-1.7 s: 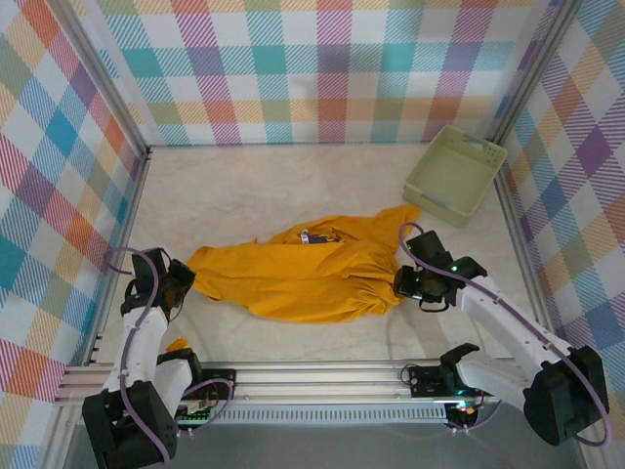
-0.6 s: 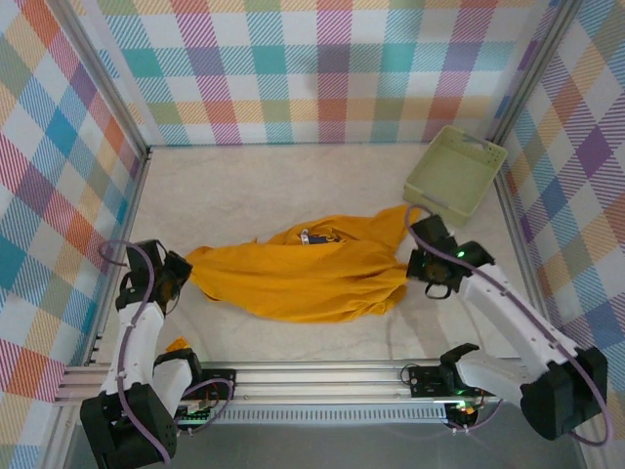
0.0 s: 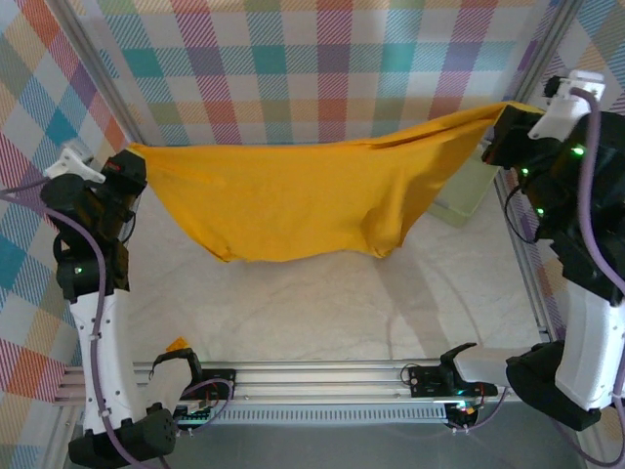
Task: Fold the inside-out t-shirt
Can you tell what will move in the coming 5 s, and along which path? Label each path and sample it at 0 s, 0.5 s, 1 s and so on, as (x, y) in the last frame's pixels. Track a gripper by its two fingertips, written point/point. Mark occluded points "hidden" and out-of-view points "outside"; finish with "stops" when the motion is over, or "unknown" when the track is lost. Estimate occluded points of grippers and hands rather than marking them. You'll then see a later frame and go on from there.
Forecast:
orange t-shirt: (308, 191) (304, 219) (300, 247) (302, 254) (308, 240) (307, 240) (310, 245) (311, 249) stops
robot's left gripper: (134, 151)/(134, 151) (106, 153)/(106, 153) (124, 145)/(124, 145) (182, 187)/(182, 187) (192, 175)/(192, 175) (192, 176)/(192, 176) (195, 211)/(196, 210) (190, 251)/(199, 239) (193, 229)/(206, 215) (201, 242)/(214, 229) (227, 235)/(247, 222)
robot's right gripper: (512, 106)/(513, 106) outside (511, 25)/(512, 25) (384, 101)/(385, 101) (385, 108)/(386, 108) (392, 129)/(392, 129) (403, 195)/(404, 195) (407, 229)/(419, 234) (389, 219)/(405, 223) (381, 229)/(396, 232) (360, 239)/(377, 241)

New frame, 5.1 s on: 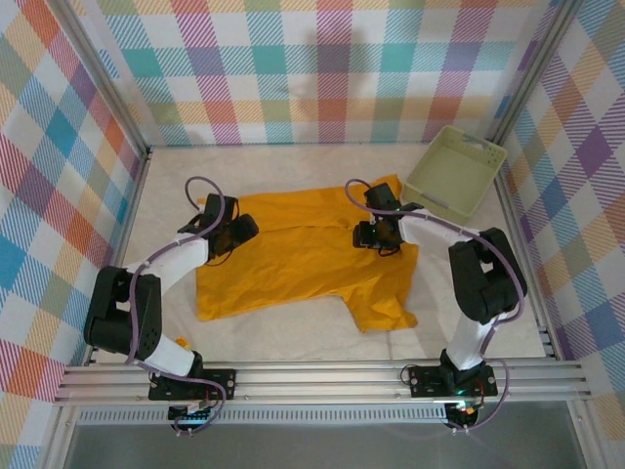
robot's left gripper: (229, 240)/(250, 228) (232, 250)/(254, 237) stops
robot's right gripper: (359, 241)/(376, 242) (367, 229)/(376, 229) (367, 226)/(384, 224) (363, 234)/(381, 231) (377, 231)/(378, 230) (381, 203)/(383, 203) (379, 210)/(388, 208) (367, 225)/(375, 225) (366, 212)/(373, 212) (364, 208)/(374, 208) (369, 210)/(369, 210)

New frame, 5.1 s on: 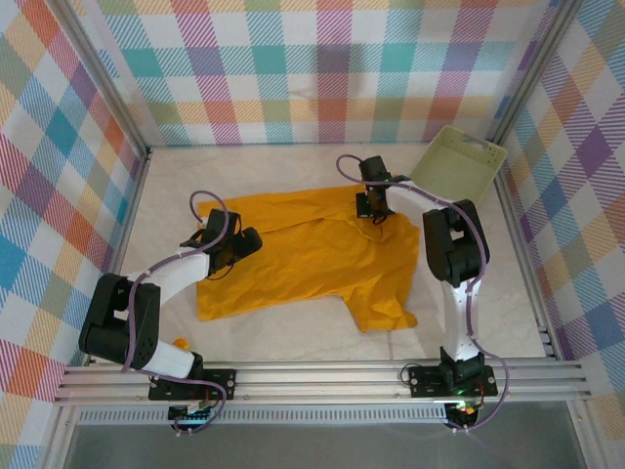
robot's left gripper: (230, 254)/(254, 241) (229, 254)/(254, 241) (229, 254)/(254, 241) (228, 254)/(253, 240) (235, 254)/(261, 242) (313, 248)/(341, 249) (344, 247)/(362, 249) (353, 247)/(353, 247) (349, 241)/(349, 241) (340, 247)/(348, 249) (317, 249)/(339, 252)
robot's right gripper: (369, 210)/(370, 210) (369, 214)/(370, 214) (366, 228)/(366, 228) (347, 245)/(350, 244) (379, 235)/(392, 236) (391, 234)/(401, 237) (390, 232)/(398, 235) (396, 236)/(396, 236) (399, 225)/(399, 225) (403, 239)/(408, 239) (398, 238)/(413, 241)

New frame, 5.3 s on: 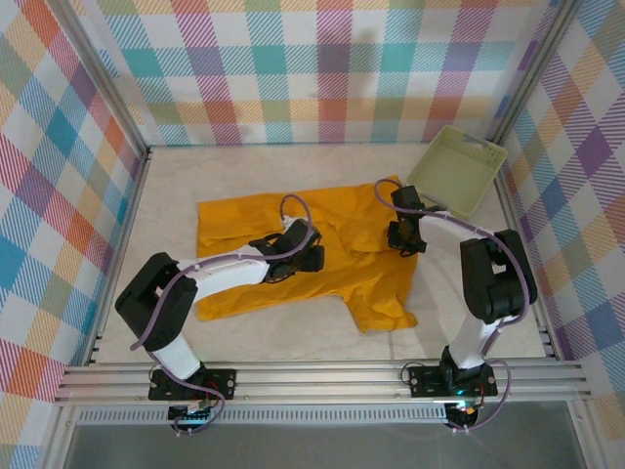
orange t-shirt: (311, 250) (311, 251) (311, 252) (311, 250) (311, 240) (311, 237) (310, 238) (310, 239) (309, 241) (308, 234) (307, 226)
robot's left gripper: (289, 253)/(315, 254) (253, 263)/(280, 260) (204, 287)/(233, 273) (203, 304)/(226, 285) (202, 268)/(223, 246) (190, 296)/(212, 270) (182, 304)/(202, 277) (188, 308)/(199, 293) (190, 306)/(195, 300) (196, 297)/(196, 297) (203, 257)/(203, 257)
robot's right gripper: (397, 242)/(405, 244) (402, 257)/(408, 260) (402, 275)/(417, 280) (386, 281)/(395, 284) (386, 248)/(399, 252) (412, 281)/(424, 287) (414, 287)/(415, 287) (417, 276)/(417, 276) (418, 271)/(419, 271) (426, 258)/(426, 258) (416, 211)/(417, 211)

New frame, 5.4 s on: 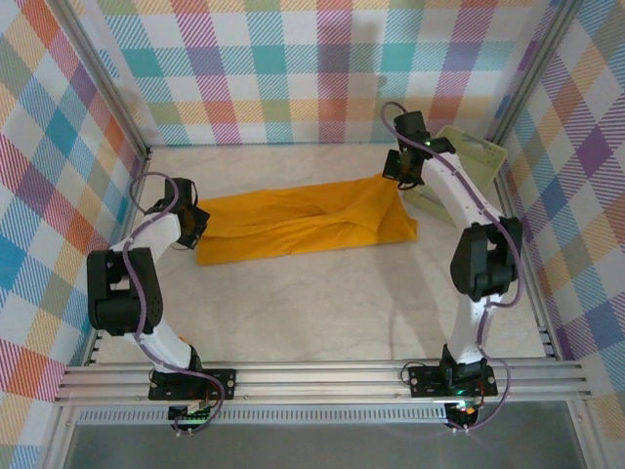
orange t-shirt: (306, 219) (303, 215) (301, 211) (299, 209) (299, 208) (298, 212) (298, 233) (298, 246) (298, 246) (299, 245) (313, 254)
robot's left gripper: (197, 230)/(198, 229) (194, 224)/(194, 224) (194, 220)/(194, 220) (188, 210)/(188, 210) (183, 222)/(197, 200) (220, 219)/(237, 201) (212, 245)/(230, 225) (200, 268)/(221, 246) (197, 272)/(217, 250) (198, 273)/(217, 251) (216, 277)/(237, 257)
robot's right gripper: (400, 173)/(400, 173) (392, 170)/(393, 170) (394, 166)/(394, 166) (400, 150)/(401, 150) (382, 161)/(400, 163) (358, 192)/(375, 194) (375, 237)/(391, 241) (381, 235)/(410, 242) (373, 226)/(401, 232) (378, 232)/(389, 235) (404, 246)/(405, 246)

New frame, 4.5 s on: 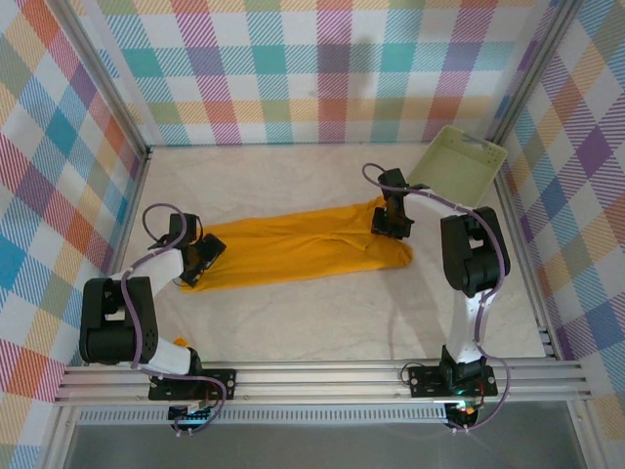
orange t-shirt: (299, 245) (313, 254) (342, 259) (342, 261) (345, 265) (331, 261) (327, 261) (324, 262) (330, 266) (335, 266) (321, 270)
robot's left gripper: (198, 273)/(217, 251) (217, 277)/(238, 257) (208, 280)/(231, 259) (223, 280)/(247, 264) (250, 268)/(274, 256) (231, 262)/(252, 244) (226, 266)/(247, 247) (222, 271)/(243, 252) (234, 281)/(258, 265) (222, 276)/(248, 258) (237, 285)/(253, 275)
robot's right gripper: (378, 232)/(389, 235) (404, 246)/(405, 246) (424, 224)/(425, 224) (428, 235)/(429, 235) (436, 249)/(437, 249) (419, 256)/(436, 262) (411, 256)/(431, 264) (405, 251)/(408, 252) (420, 238)/(421, 238) (404, 211)/(406, 211) (330, 233)/(331, 233)

